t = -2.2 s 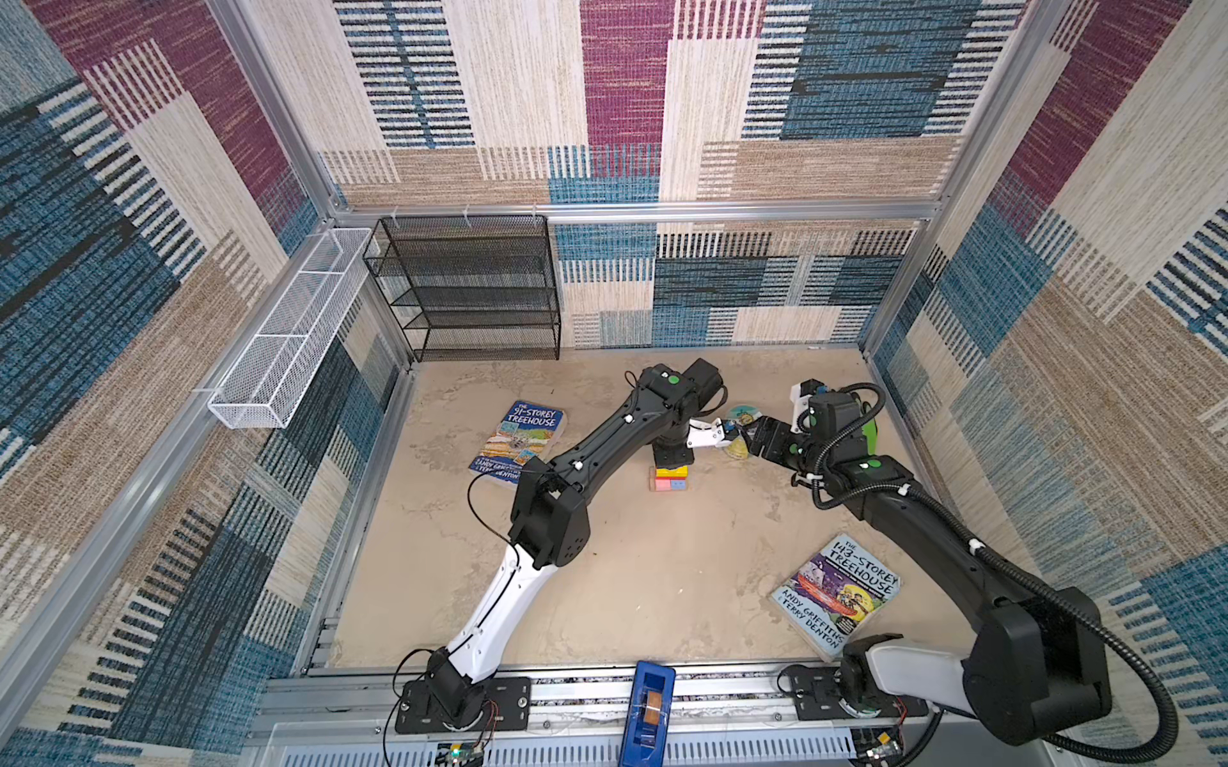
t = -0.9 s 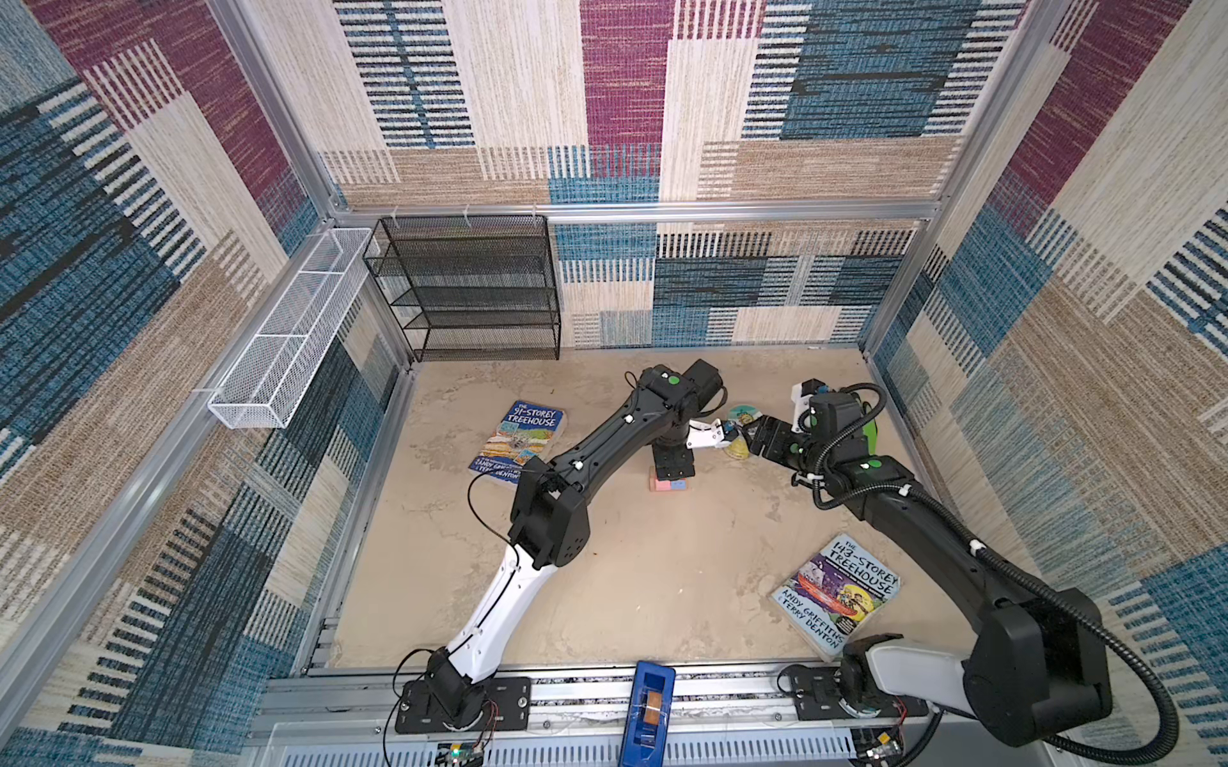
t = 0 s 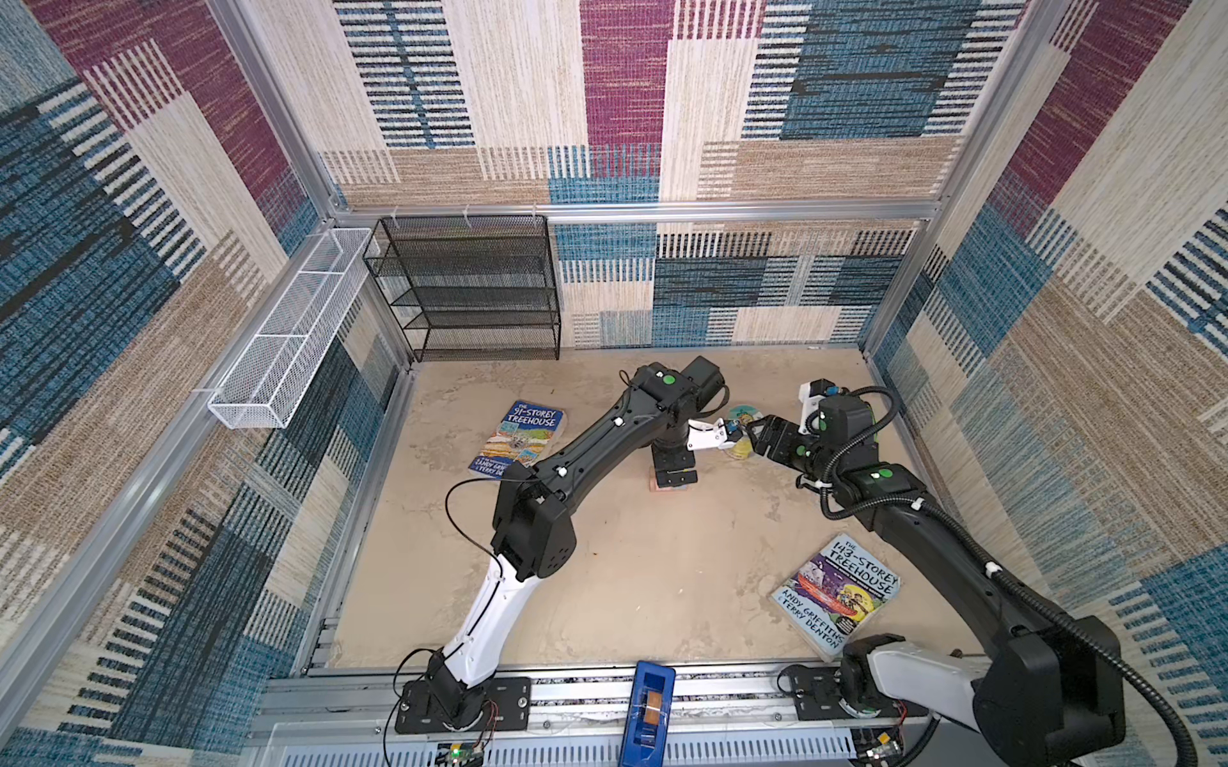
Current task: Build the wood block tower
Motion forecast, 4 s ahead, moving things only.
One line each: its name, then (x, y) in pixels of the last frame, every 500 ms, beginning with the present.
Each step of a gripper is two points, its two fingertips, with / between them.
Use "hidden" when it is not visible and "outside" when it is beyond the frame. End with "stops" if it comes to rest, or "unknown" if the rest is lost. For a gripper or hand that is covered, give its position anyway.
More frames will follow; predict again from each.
robot's left gripper: (668, 437)/(677, 484) (664, 415)/(676, 464) (641, 391)/(663, 442) (562, 374)/(610, 410) (442, 439)/(500, 436) (432, 475)/(484, 466) (456, 475)/(504, 471) (462, 460)/(509, 458) (461, 460)/(509, 458)
robot's right gripper: (748, 426)/(780, 439) (755, 418)/(789, 432) (764, 403)/(803, 419) (786, 392)/(834, 409) (809, 418)/(863, 434) (810, 445)/(860, 459) (801, 444)/(851, 452) stops

